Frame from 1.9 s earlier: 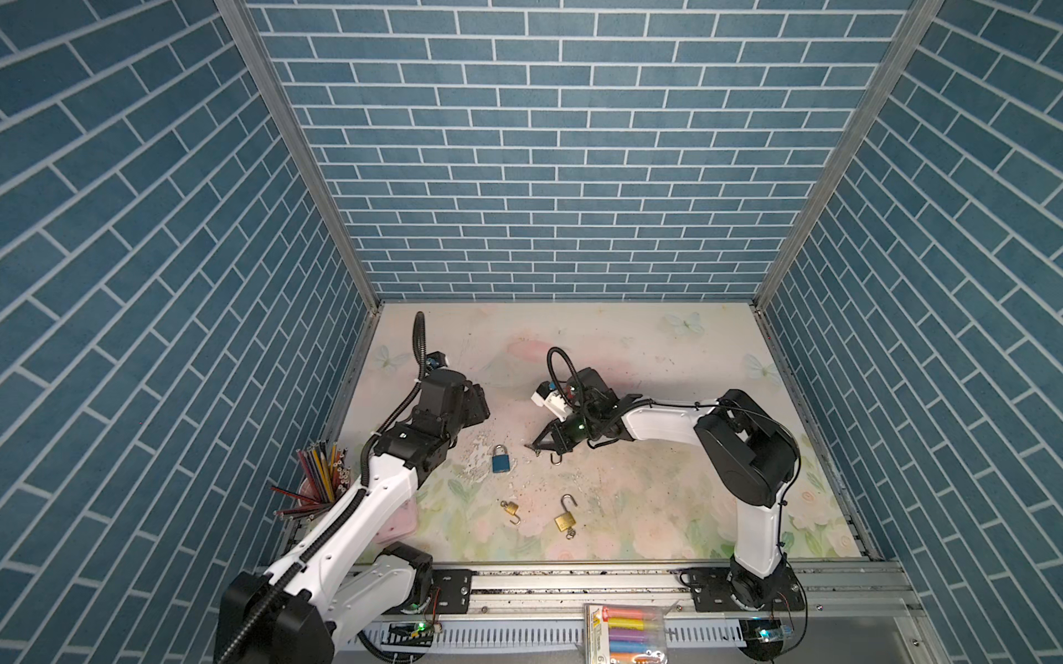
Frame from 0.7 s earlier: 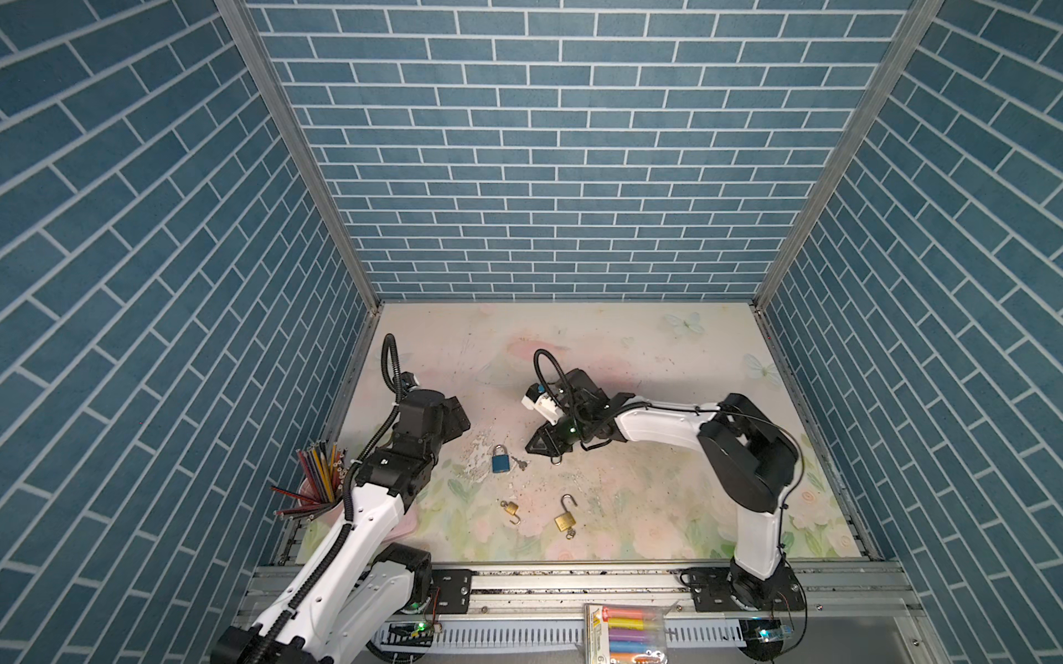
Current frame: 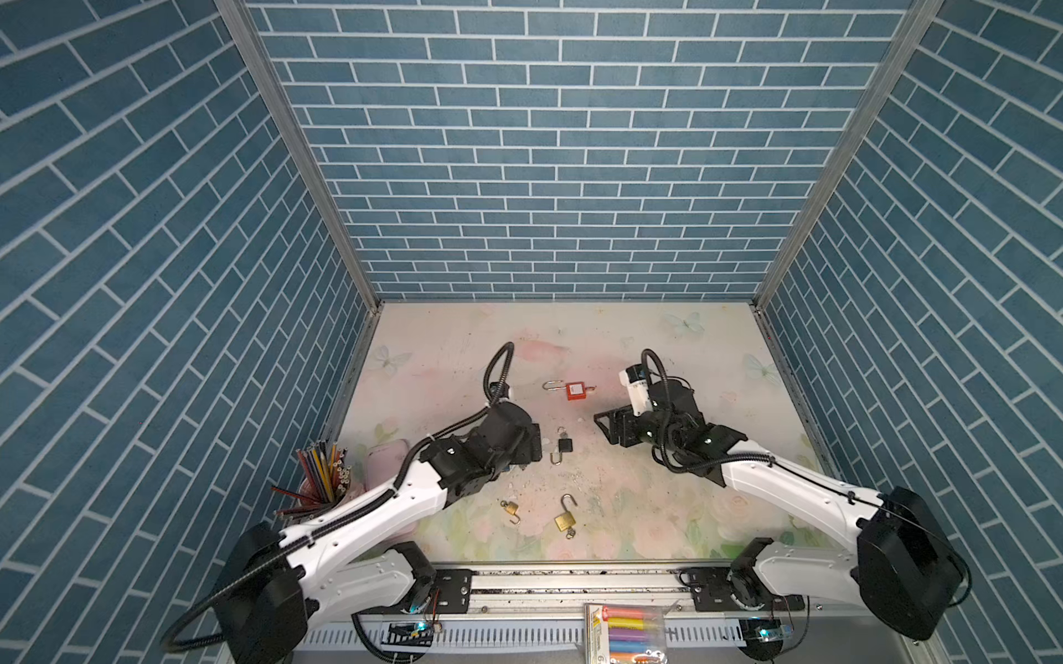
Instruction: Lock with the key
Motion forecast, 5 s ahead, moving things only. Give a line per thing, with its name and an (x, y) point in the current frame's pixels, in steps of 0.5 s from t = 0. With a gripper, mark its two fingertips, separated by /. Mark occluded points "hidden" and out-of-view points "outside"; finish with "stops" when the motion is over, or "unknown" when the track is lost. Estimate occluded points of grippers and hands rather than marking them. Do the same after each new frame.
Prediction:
robot's left gripper: (502, 434)/(539, 433) (537, 467)/(574, 468) (501, 516)/(536, 505) (498, 517)/(524, 503) (512, 506)/(528, 500) (530, 499)/(544, 498) (522, 508)/(541, 507) (523, 505)/(551, 503) (526, 528)/(554, 525) (517, 510)/(543, 503) (513, 492)/(539, 487)
robot's right gripper: (596, 417)/(619, 411) (630, 419)/(653, 421) (617, 422)/(637, 423) (606, 421)/(623, 421) (597, 417)/(611, 417) stops

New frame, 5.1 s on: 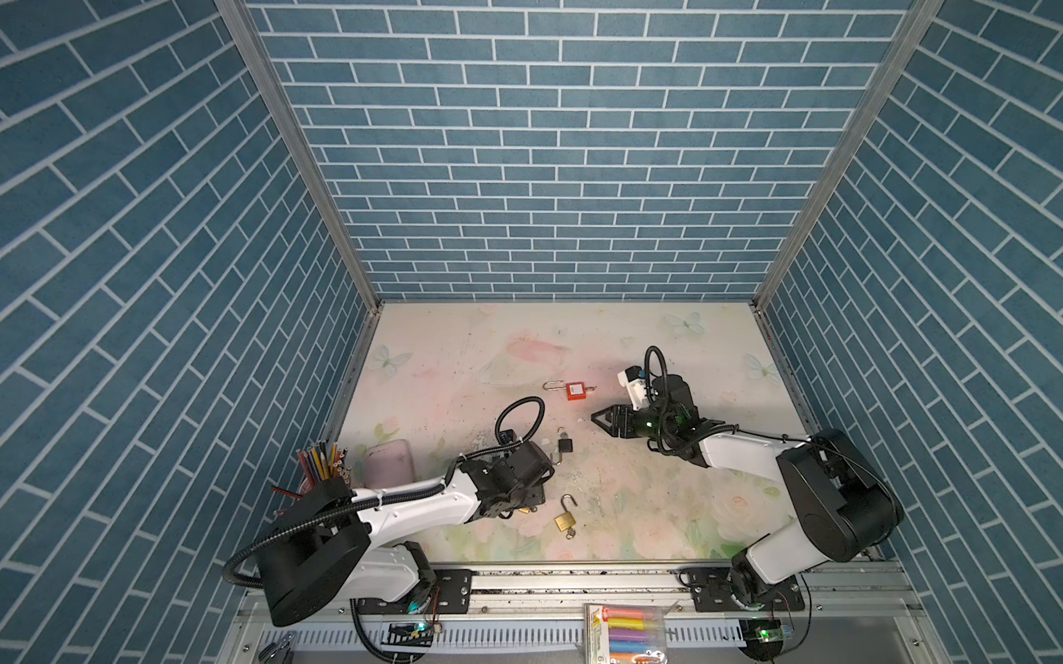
small brass padlock with key: (527, 508) (527, 508) (527, 508) hidden hidden hidden hidden hidden hidden (590, 433) hidden
robot's left gripper: (513, 492)/(539, 487) (517, 491)/(543, 487) (519, 478)/(546, 472) (508, 516)/(531, 499) (518, 520)/(536, 503) (519, 516)/(532, 504) (524, 509)/(531, 503) (569, 444)/(578, 445) (576, 430)/(581, 437) stops
robot's right gripper: (592, 417)/(605, 417) (592, 418)/(605, 417) (594, 421)/(606, 420) (595, 424)/(608, 423) (594, 421)/(605, 420) (594, 421)/(605, 420) (594, 421)/(605, 420) (598, 412)/(609, 409) (607, 404)/(618, 396) (592, 444)/(602, 436) (590, 437)/(603, 428)

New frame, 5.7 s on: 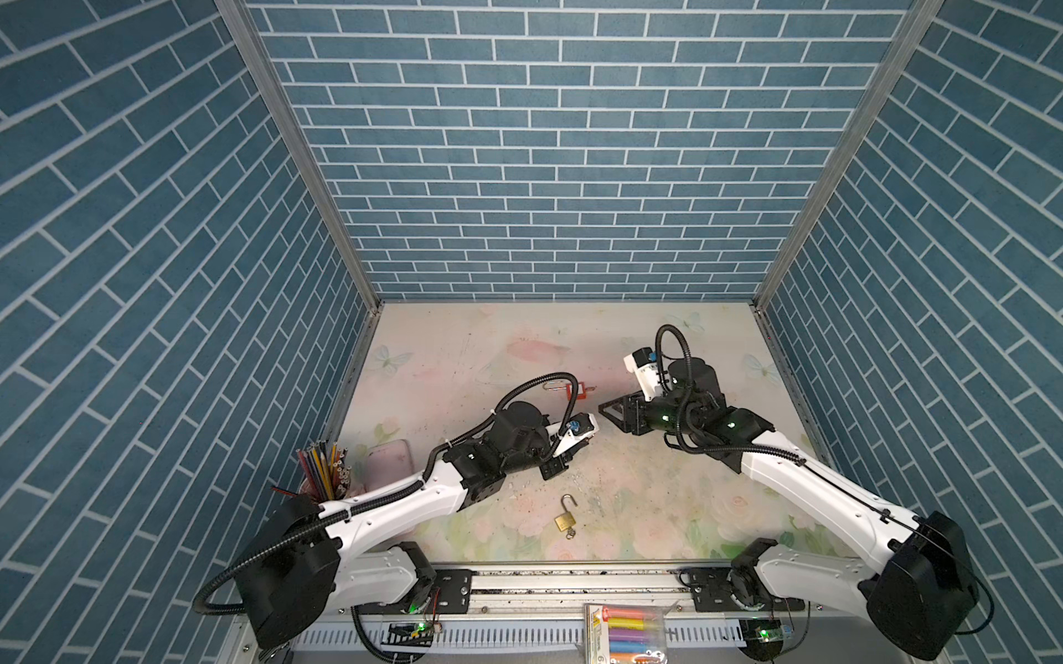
robot's right gripper: (599, 409)/(611, 406) (584, 436)/(590, 435) (584, 431)/(589, 430) (586, 430)/(587, 429) (585, 438)/(586, 438) (582, 439)/(583, 439) (583, 437)/(584, 437) (586, 439)/(587, 438) (584, 435)/(584, 435) (588, 430)/(594, 423) (593, 423)/(600, 419)

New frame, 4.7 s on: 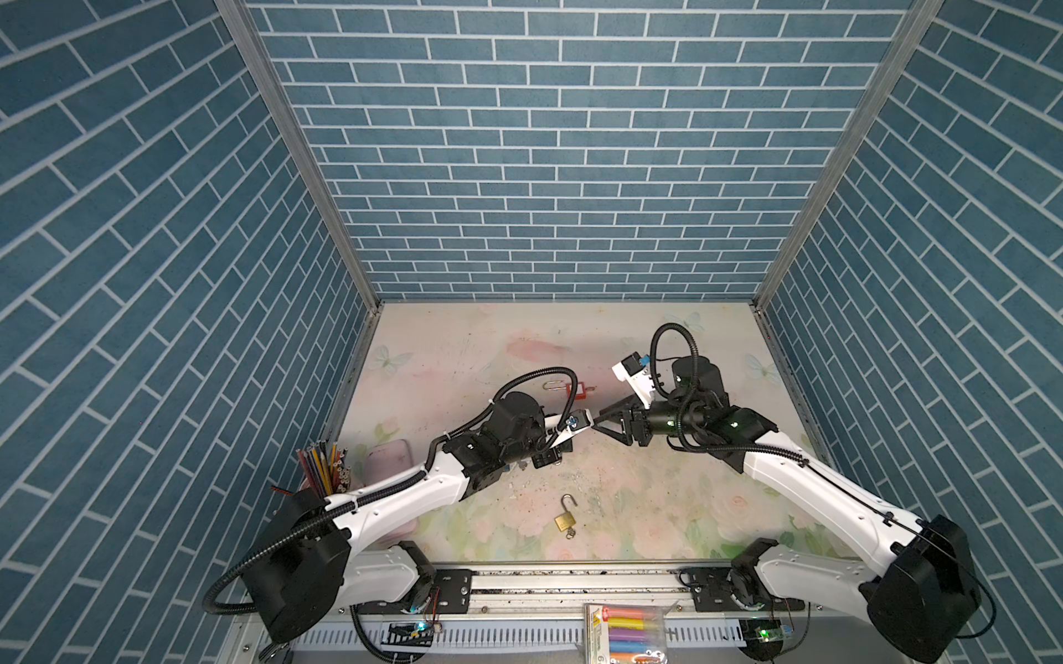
robot's right gripper: (592, 423)/(601, 414) (591, 428)/(596, 425) (585, 443)/(589, 442) (584, 443)/(585, 443) (584, 443)/(585, 443) (582, 440)/(582, 440) (578, 442)/(579, 442) (576, 444)/(576, 444) (575, 443)/(575, 442) (576, 437)/(576, 437) (586, 428)/(589, 428)

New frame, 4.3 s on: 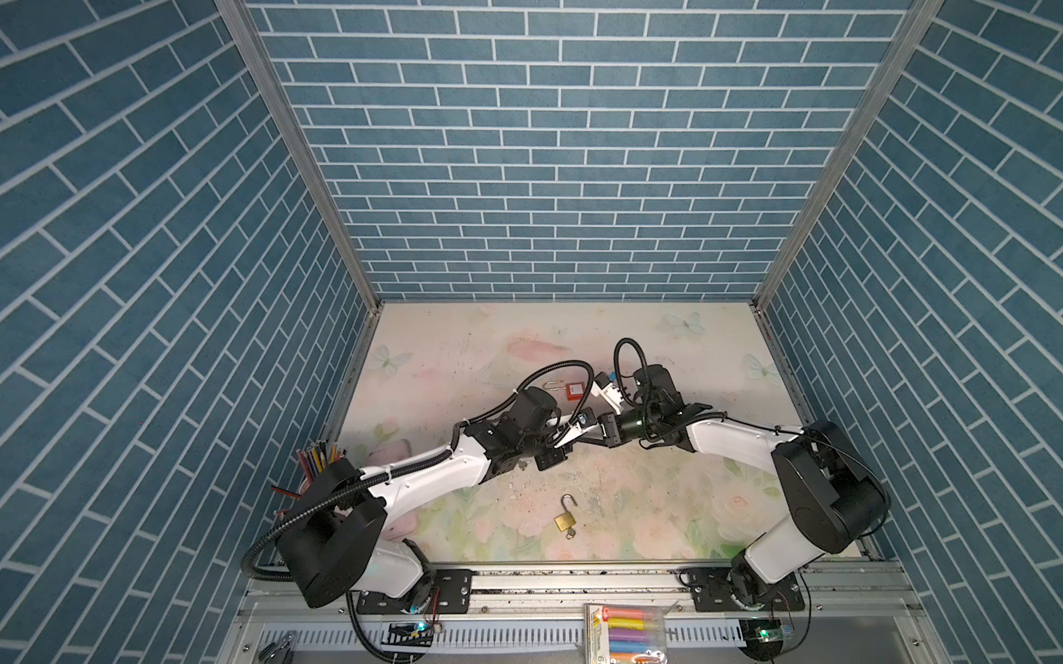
robot's left gripper: (573, 432)/(577, 441) (579, 429)/(582, 438) (591, 436)/(593, 446) (587, 428)/(590, 438) (585, 392)/(592, 396) (561, 408)/(566, 403) (553, 404)/(558, 398) (548, 402)/(553, 397) (548, 402)/(552, 396) (546, 404)/(551, 398) (505, 381)/(509, 374)
robot's right gripper: (574, 440)/(575, 440) (582, 433)/(583, 433) (591, 424)/(596, 423) (596, 427)/(601, 426) (610, 421)/(616, 416) (576, 413)/(581, 410) (563, 414)/(568, 410) (555, 411)/(560, 408) (551, 411)/(555, 409) (551, 411)/(551, 411) (553, 421)/(553, 421)

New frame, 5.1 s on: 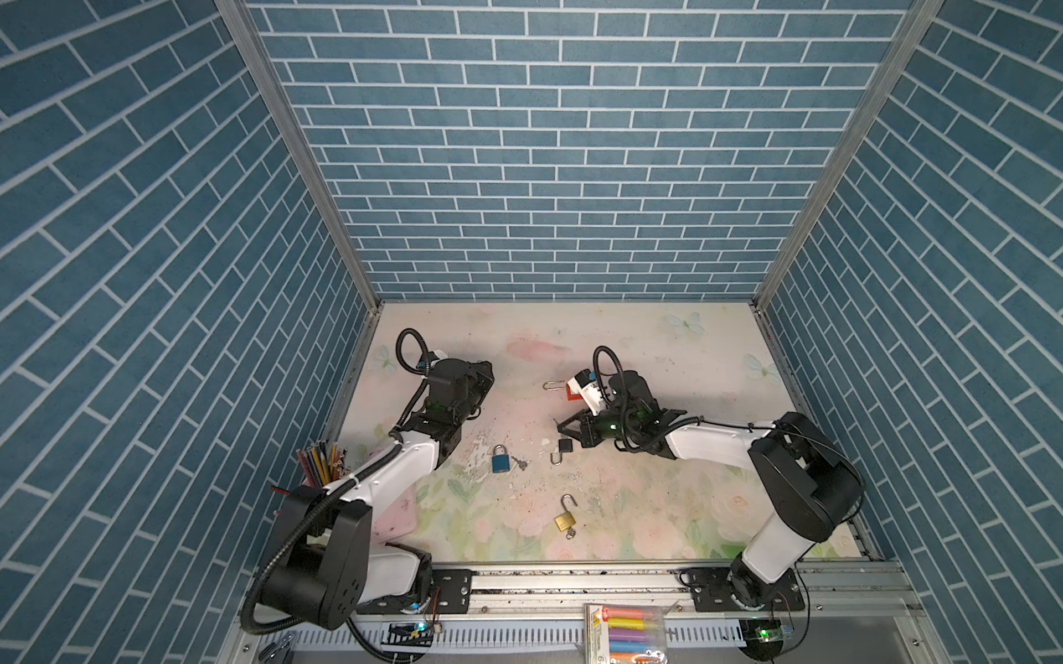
robot's left gripper: (486, 370)/(490, 364) (576, 408)/(585, 407) (614, 459)/(622, 460) (616, 459)/(624, 460) (613, 459)/(629, 461) (588, 402)/(606, 404) (508, 377)/(537, 375) (498, 375)/(526, 372) (499, 375)/(527, 372) (498, 375)/(527, 372) (471, 370)/(507, 364)
robot's right gripper: (559, 428)/(559, 428) (624, 422)/(624, 422) (642, 439)/(642, 439) (642, 443)/(643, 443) (642, 444)/(643, 444) (640, 458)/(640, 458) (636, 472)/(636, 472) (630, 473)/(630, 473) (628, 469)/(629, 469) (625, 466)/(630, 467) (625, 449)/(638, 452)

